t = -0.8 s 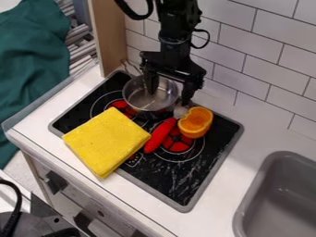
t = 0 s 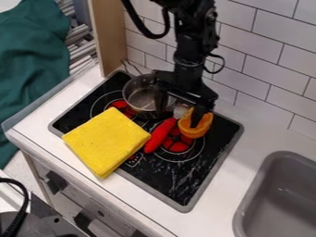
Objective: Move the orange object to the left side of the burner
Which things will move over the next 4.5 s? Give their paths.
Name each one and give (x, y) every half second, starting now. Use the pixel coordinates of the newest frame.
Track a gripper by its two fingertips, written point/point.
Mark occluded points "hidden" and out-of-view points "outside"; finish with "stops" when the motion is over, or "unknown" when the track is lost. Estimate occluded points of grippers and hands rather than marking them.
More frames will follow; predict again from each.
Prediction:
orange toy pumpkin half: (196, 122) (195, 122) (192, 121) (189, 119) (179, 108) (167, 94) (119, 93) (95, 97) (97, 98) (99, 98)
black robot gripper: (159, 115)/(193, 128) (173, 116)/(208, 131) (177, 120)/(211, 133) (178, 119)/(207, 129) (169, 107)/(196, 117) (156, 94)/(184, 104) (109, 94)/(134, 100) (86, 100)/(109, 104) (83, 93)/(111, 97) (80, 85)/(113, 88)

